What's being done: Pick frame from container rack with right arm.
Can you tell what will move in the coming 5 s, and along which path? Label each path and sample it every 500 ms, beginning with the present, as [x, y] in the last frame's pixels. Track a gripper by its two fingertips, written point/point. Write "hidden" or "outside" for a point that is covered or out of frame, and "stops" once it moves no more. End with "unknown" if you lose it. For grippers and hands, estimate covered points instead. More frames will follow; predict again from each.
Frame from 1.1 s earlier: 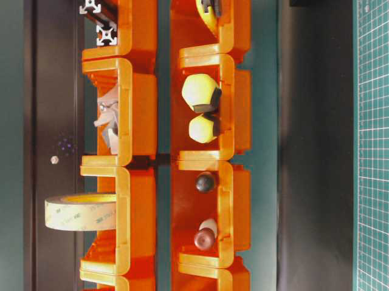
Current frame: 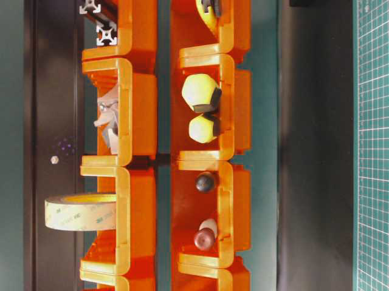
black aluminium extrusion frame: [101, 12] [101, 12] [101, 12] [101, 12] [101, 12] [103, 13] [99, 11] [82, 3] [16, 13] [94, 21] [285, 58]
black robot gripper: outside outside outside outside [83, 21]/[131, 15] [92, 20]/[121, 17] [89, 17]/[115, 14] outside outside outside [325, 56]/[356, 33]

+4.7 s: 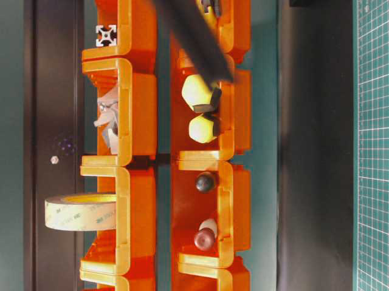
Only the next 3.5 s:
black aluminium extrusion frame: [188, 30] [342, 75] [364, 98] [384, 120] [386, 77] hidden hidden hidden
black robot gripper: outside [325, 56]/[356, 33] outside outside outside outside outside [340, 52]/[338, 47]

